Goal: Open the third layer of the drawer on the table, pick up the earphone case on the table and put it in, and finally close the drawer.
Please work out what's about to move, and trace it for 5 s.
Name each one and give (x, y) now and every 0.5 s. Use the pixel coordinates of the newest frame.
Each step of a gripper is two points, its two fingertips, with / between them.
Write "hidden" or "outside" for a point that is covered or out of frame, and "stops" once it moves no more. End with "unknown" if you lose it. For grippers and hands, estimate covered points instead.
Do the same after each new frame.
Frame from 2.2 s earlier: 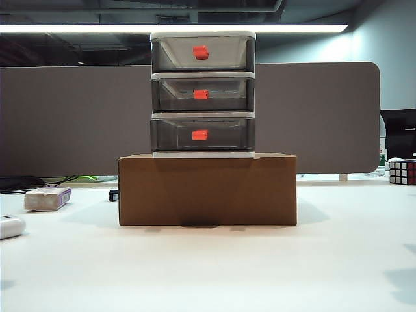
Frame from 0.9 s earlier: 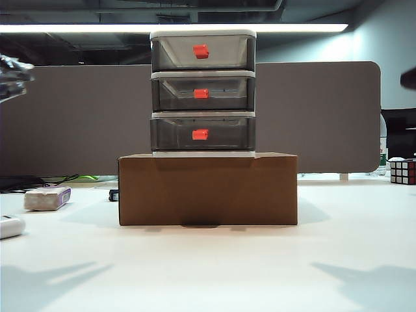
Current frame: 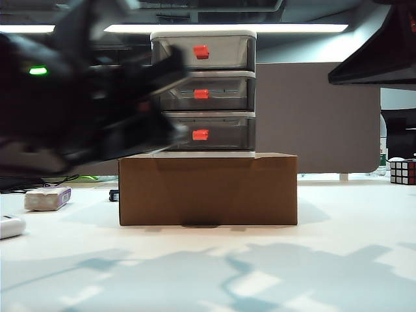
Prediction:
robot's left gripper: (172, 137)/(184, 133) (187, 134)/(204, 130) (182, 144)/(206, 142) (183, 143)/(207, 141) (187, 139)/(210, 136) (190, 139)/(213, 135) (192, 138)/(207, 136) (201, 138)/(205, 137) (203, 138)/(205, 138) (206, 137)/(209, 137) (199, 138)/(218, 135)
robot's right gripper: (333, 79)/(333, 79) (323, 72)/(323, 72) (324, 72)/(324, 72) (323, 70)/(323, 70) (323, 70)/(323, 70) (323, 70)/(323, 70) (323, 70)/(323, 70) (319, 68)/(319, 68) (259, 77)/(259, 77) (236, 74)/(236, 74) (234, 72)/(234, 72)

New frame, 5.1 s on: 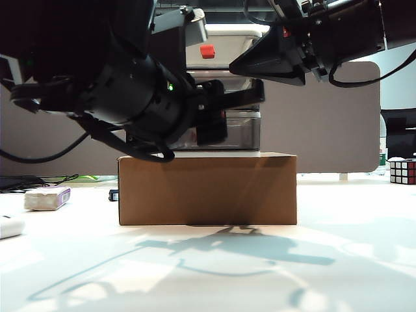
translucent drawer with red handle: (209, 133) (208, 134) (210, 134) (214, 134) (224, 133) stops
three-tier plastic drawer cabinet: (209, 94) (209, 94) (210, 95) (213, 95) (218, 94) stops
robot's left gripper: (197, 136)/(217, 132) (205, 132)/(224, 128) (207, 136)/(219, 134) (213, 135)/(216, 135) (231, 138)/(234, 138) (233, 141)/(236, 141) (38, 52)/(66, 53) outside outside/(21, 174) outside/(23, 224) outside/(25, 242)
robot's right gripper: (234, 72)/(234, 72) (234, 72)/(234, 72) (233, 72)/(233, 72) (234, 73)/(234, 73) (233, 76)/(233, 76) (233, 76)/(233, 76) (229, 77)/(229, 77) (228, 72)/(228, 72) (227, 74)/(227, 74) stops

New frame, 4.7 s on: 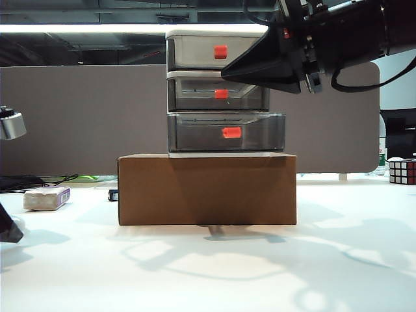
white earphone case: (10, 228) hidden hidden hidden (170, 52) (191, 81) (197, 94) (208, 129) (210, 139) (208, 139) (207, 140)
robot's left gripper: outside/(19, 238) outside/(30, 243) (7, 232)/(30, 243) (23, 227)/(36, 231) (119, 72)/(129, 70) (198, 79)/(213, 81) (203, 91)/(219, 94) (206, 101)/(232, 106) (225, 88)/(227, 87) (208, 149)/(210, 149) (203, 121)/(204, 121)
robot's right gripper: (226, 77)/(226, 77) (226, 77)/(226, 77) (226, 81)/(226, 81) (226, 81)/(226, 81) (232, 46)/(232, 46) (233, 41)/(233, 41) (233, 40)/(233, 40) (233, 41)/(233, 41) (233, 43)/(233, 43) (234, 46)/(234, 46) (234, 50)/(234, 50)

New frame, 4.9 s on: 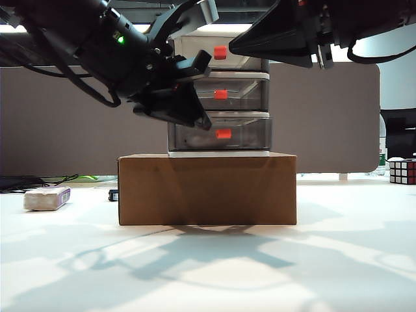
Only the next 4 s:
robot's left gripper: (207, 125)/(209, 125) (207, 105)/(208, 105) (112, 48)/(113, 48) (18, 57)/(20, 56) (21, 103)/(22, 103) outside outside outside outside
robot's right gripper: (234, 50)/(234, 50) (246, 26)/(246, 26) outside outside (409, 110)/(409, 110) outside outside outside outside

